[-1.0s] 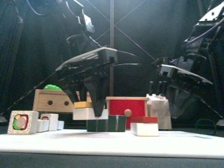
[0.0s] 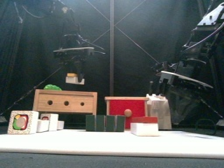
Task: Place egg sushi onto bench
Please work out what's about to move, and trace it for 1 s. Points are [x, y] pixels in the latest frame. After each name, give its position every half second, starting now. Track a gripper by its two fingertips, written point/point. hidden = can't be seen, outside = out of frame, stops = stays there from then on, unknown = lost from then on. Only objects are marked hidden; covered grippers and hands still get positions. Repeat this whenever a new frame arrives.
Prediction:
yellow and white egg sushi: [74, 79] [63, 87] [63, 87]
left gripper: [80, 82]/[69, 81] [71, 90]/[58, 89] [71, 90]/[56, 89]

